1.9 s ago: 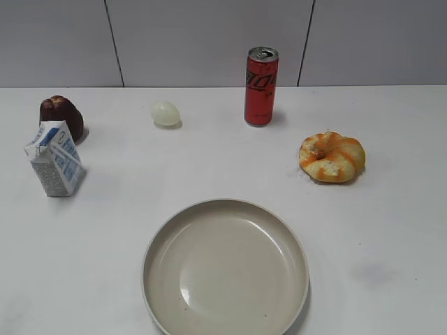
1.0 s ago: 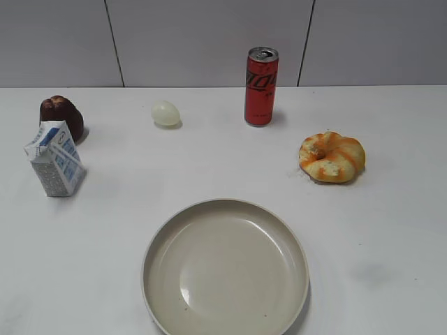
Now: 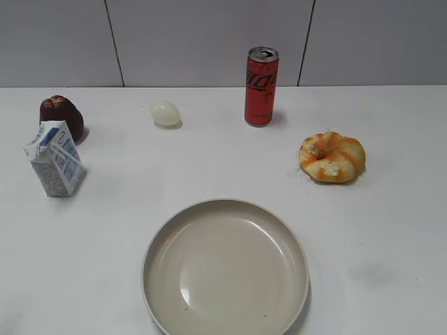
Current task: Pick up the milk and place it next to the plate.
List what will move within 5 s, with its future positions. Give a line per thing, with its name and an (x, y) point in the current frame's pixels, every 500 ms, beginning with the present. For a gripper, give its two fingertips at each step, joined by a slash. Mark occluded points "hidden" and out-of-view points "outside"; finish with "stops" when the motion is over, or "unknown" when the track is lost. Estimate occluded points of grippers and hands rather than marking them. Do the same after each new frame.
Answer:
white and blue milk carton: (56, 159) (56, 159) (56, 159) (56, 159) (56, 159) (56, 159) (55, 160) (54, 161) (75, 138) (142, 117) (183, 129)
robot's left gripper: outside outside outside/(16, 119) (22, 125)/(62, 131) (38, 148)/(74, 153) (43, 152)/(70, 155) (47, 153)/(68, 155) (48, 154)/(65, 155) (60, 132)/(75, 137) (142, 97)/(150, 110) (220, 142)/(220, 158)

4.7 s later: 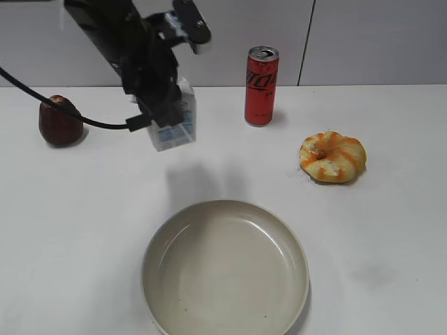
white and blue milk carton: (170, 116) (190, 137) (209, 157) (223, 172) stops
robot's left gripper: (174, 107)/(178, 121) (229, 156)/(228, 173) (234, 157)/(232, 185) (221, 120)/(223, 157) (112, 49)/(140, 74) (12, 51)/(54, 58) outside outside outside stops

